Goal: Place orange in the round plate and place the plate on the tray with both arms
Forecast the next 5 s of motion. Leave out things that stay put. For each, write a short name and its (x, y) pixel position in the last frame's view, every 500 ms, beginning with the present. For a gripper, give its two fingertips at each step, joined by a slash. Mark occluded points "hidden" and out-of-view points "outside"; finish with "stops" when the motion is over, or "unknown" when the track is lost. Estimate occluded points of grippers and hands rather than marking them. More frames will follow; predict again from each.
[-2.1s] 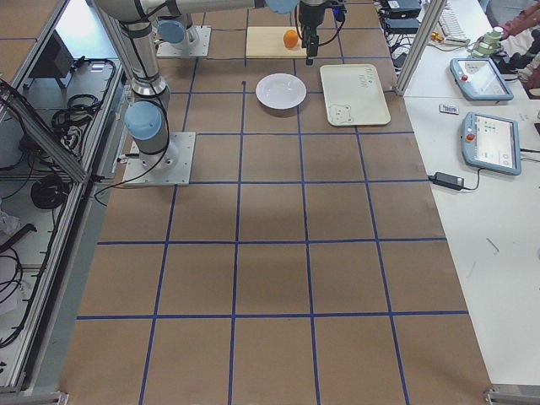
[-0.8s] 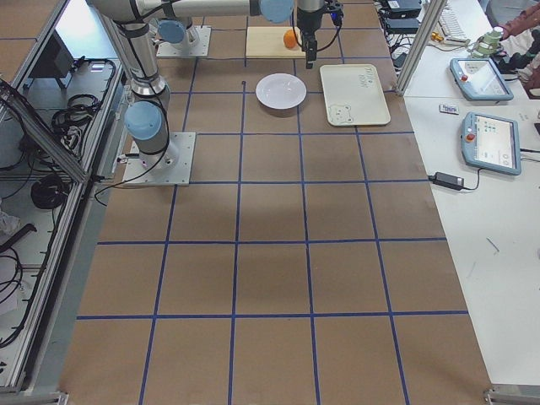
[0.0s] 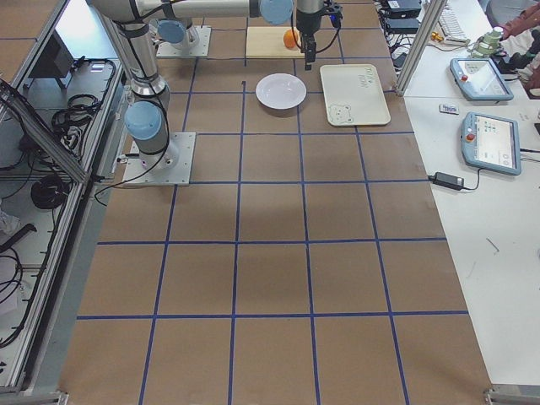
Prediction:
orange: (291, 39) (291, 39) (291, 39) (291, 39) (291, 39) (292, 39) (293, 38) (291, 47) (286, 65) (280, 83) hidden
robot's left gripper: outside outside outside outside/(296, 2) (295, 21)/(297, 32) (290, 33)/(292, 44) (291, 35)/(294, 43) (289, 43)/(294, 52) (278, 73)/(286, 82) (275, 80)/(285, 91) (294, 45)/(307, 53)
robot's right gripper: (304, 54)/(308, 70) (305, 54)/(308, 70) (304, 54)/(308, 70) (304, 54)/(307, 70) (303, 56)/(306, 72) (303, 57)/(306, 73) (303, 57)/(306, 73) (303, 57)/(306, 73) (303, 58)/(306, 74) (302, 60)/(305, 76) (298, 71)/(299, 91)

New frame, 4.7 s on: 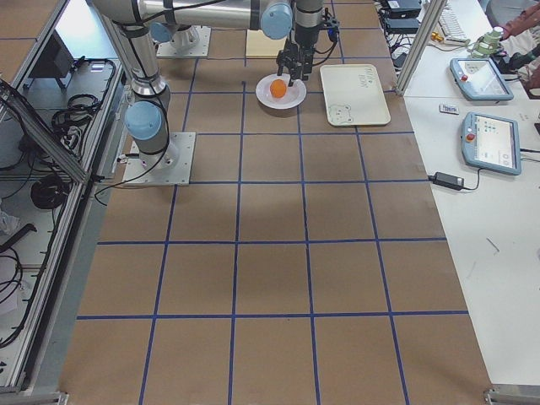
round white plate: (281, 91) (281, 91) (281, 91) (281, 91) (281, 91) (281, 91) (286, 88) (292, 84) (298, 81) (322, 79) (350, 78)
robot's left gripper: (280, 75)/(290, 84) (298, 27)/(311, 34) outside outside outside outside outside stops
robot's right gripper: (302, 63)/(305, 80) (295, 77)/(295, 97) (285, 89)/(283, 109) (286, 95)/(282, 114) (286, 95)/(281, 113) (279, 100)/(276, 112) (278, 102)/(277, 106) (281, 99)/(280, 101) (291, 93)/(291, 94) (319, 79)/(319, 81) (353, 81)/(353, 83)

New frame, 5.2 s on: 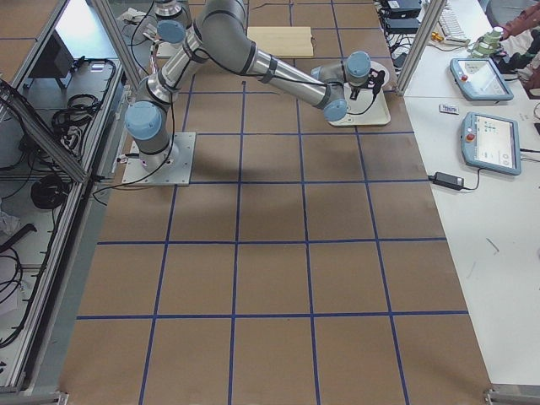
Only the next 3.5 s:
round white plate: (364, 78) (362, 82) (360, 86) (359, 90) stops
robot's right gripper: (358, 88)/(357, 89) (356, 99)/(355, 100) (356, 98)/(352, 105) (362, 101)/(357, 119) (335, 89)/(335, 107) (305, 54)/(309, 70) (295, 49)/(299, 65) (295, 43)/(298, 59)

